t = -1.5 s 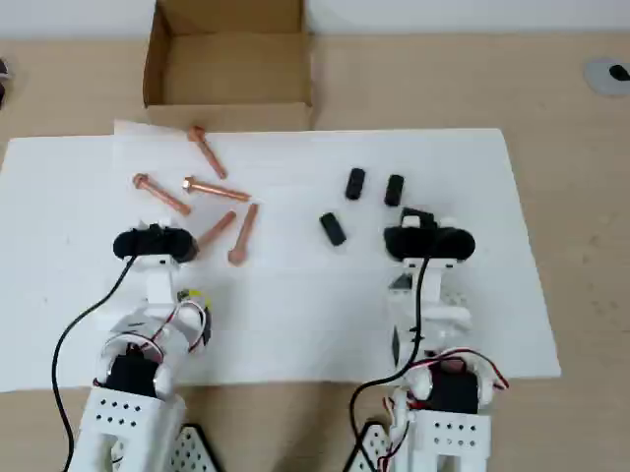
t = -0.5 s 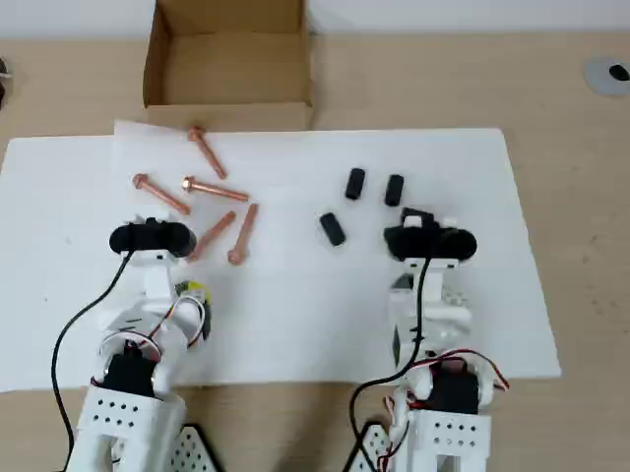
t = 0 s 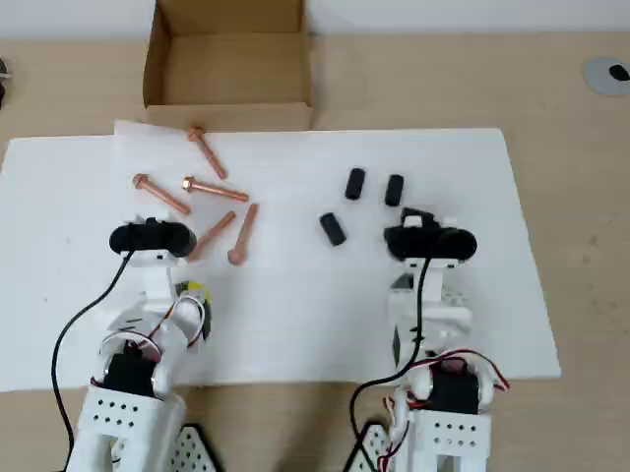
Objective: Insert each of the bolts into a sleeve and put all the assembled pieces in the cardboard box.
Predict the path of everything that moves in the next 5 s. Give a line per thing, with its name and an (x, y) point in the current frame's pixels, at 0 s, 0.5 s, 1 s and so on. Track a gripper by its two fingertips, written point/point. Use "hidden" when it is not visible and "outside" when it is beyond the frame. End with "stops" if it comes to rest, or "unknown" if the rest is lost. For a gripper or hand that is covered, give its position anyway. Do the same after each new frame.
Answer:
left gripper: (176, 282)/(190, 285) (176, 282)/(190, 285) (176, 282)/(190, 285) (176, 282)/(190, 285) (176, 282)/(190, 285) (176, 282)/(190, 285) (172, 282)/(186, 285) (162, 283)/(176, 283) (152, 283)/(166, 281) (154, 265)/(169, 265) (157, 254)/(172, 254)
right gripper: (411, 277)/(425, 277) (411, 277)/(425, 277) (411, 277)/(425, 277) (411, 277)/(425, 277) (411, 277)/(425, 277) (411, 277)/(425, 277) (411, 277)/(425, 277) (411, 277)/(425, 277) (411, 277)/(424, 277) (414, 277)/(430, 271) (414, 269)/(432, 258)

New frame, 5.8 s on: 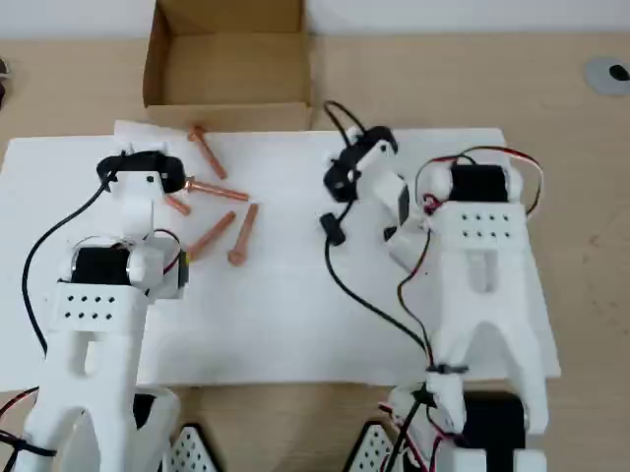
black sleeve: (399, 235) (399, 235) (399, 235) hidden hidden (407, 261) (406, 261) (406, 260) (405, 258) (405, 246) (406, 216)
left gripper: (163, 252)/(178, 253) (164, 251)/(180, 252) (167, 253)/(182, 254) (176, 258)/(190, 260) (186, 263)/(201, 265) (186, 263)/(201, 265) (186, 263)/(201, 265) (186, 263)/(201, 265) (186, 263)/(201, 265) (185, 255)/(201, 258) (184, 236)/(202, 239)
right gripper: (406, 241)/(423, 222) (404, 245)/(417, 218) (403, 250)/(410, 220) (402, 253)/(407, 226) (406, 261)/(407, 235) (417, 270)/(415, 248) (416, 272)/(416, 251) (413, 271)/(417, 253) (411, 269)/(417, 253) (409, 257)/(418, 241) (408, 228)/(418, 213)

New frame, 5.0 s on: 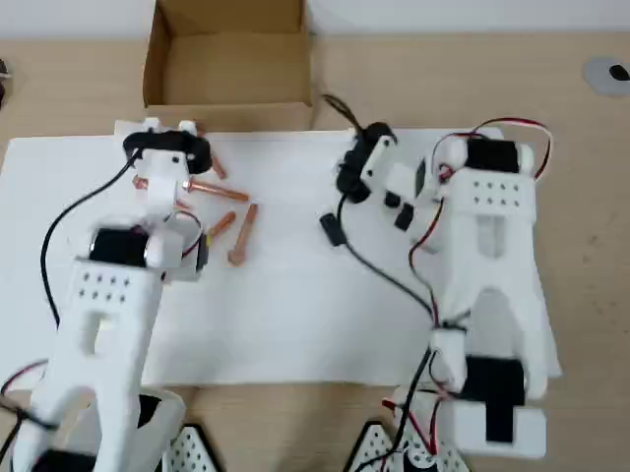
copper bolt: (243, 235) (243, 235) (243, 235) (244, 236) (243, 237) (240, 240) (237, 243) (234, 265) (231, 286) (229, 294) (228, 293)
black sleeve: (406, 216) (394, 224) stops
left gripper: (184, 236)/(202, 239) (222, 217)/(247, 222) (228, 220)/(254, 224) (235, 230)/(255, 234) (237, 237)/(252, 242) (232, 238)/(246, 246) (228, 240)/(239, 251) (227, 260)/(234, 273) (225, 279)/(229, 296) (222, 282)/(219, 301) (218, 274)/(206, 294)
right gripper: (408, 228)/(418, 213) (399, 235)/(408, 220) stops

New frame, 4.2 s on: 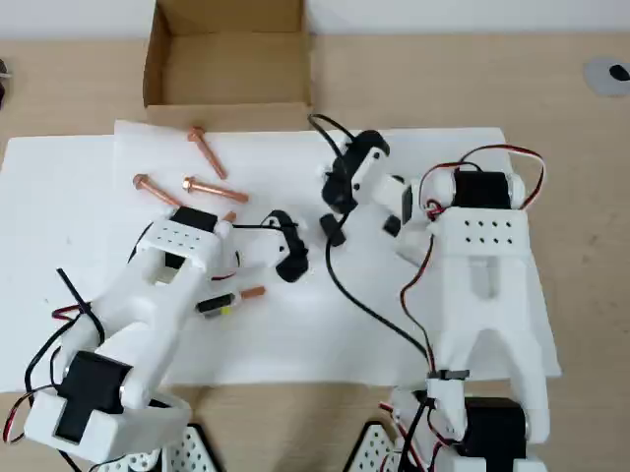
left gripper: (224, 287)/(226, 305) (220, 279)/(214, 298) (216, 270)/(201, 291) (211, 267)/(195, 288) (206, 284)/(212, 294) (202, 286)/(207, 296) (208, 276)/(205, 292) (214, 278)/(202, 310) (215, 288)/(204, 324) (215, 291)/(208, 324) (216, 292)/(210, 323)

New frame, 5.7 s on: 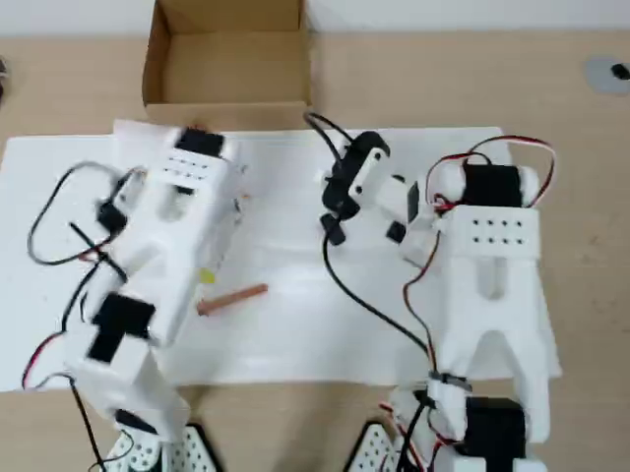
copper bolt: (231, 299) (231, 299) (231, 299) (231, 299) (229, 293) (230, 291) (227, 299) (208, 254) (170, 233) (136, 229) (121, 215)
black sleeve: (398, 230) (398, 230) (398, 230) (397, 234) (397, 234) (397, 234) (397, 234) (396, 212) (349, 204) hidden (264, 175)
left gripper: (216, 256)/(211, 282) (202, 272)/(197, 300) (209, 291)/(205, 320) (210, 294)/(209, 321) (205, 289)/(205, 311) (205, 288)/(205, 304) (208, 282)/(202, 297) (195, 237)/(186, 250) (164, 215)/(153, 226) (132, 210)/(121, 220) (118, 196)/(105, 206)
right gripper: (403, 241)/(411, 226) (403, 241)/(411, 226) (403, 241)/(411, 226) (402, 244)/(411, 229) (402, 244)/(411, 229) (402, 244)/(411, 229) (402, 244)/(411, 229) (397, 223)/(408, 210) (348, 214)/(360, 202) (290, 203)/(305, 192) (263, 190)/(280, 182)

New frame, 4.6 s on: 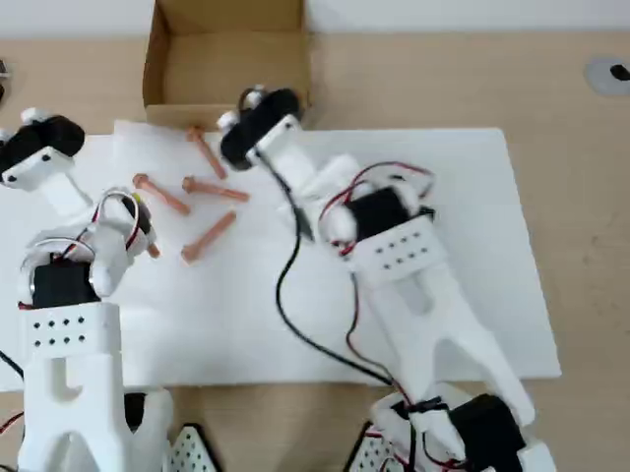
copper bolt: (132, 227) (118, 212) (138, 212) (159, 204) (176, 197) (197, 203) (227, 207) (234, 208) (238, 206) (232, 196) (228, 193)
black sleeve: hidden (264, 175) (263, 192) (263, 207) (263, 218) stops
left gripper: (129, 208)/(117, 218) (115, 193)/(102, 203) (135, 188)/(123, 197) (157, 180)/(144, 189) (168, 180)/(168, 183) (176, 191)/(198, 190) (206, 195)/(229, 197) (211, 194)/(236, 197) (214, 191)/(239, 194) (207, 182)/(232, 184) (205, 179)/(230, 180)
right gripper: (282, 199)/(296, 188) (259, 188)/(276, 181) (259, 203)/(275, 193) (258, 218)/(275, 205) (258, 229)/(275, 213) stops

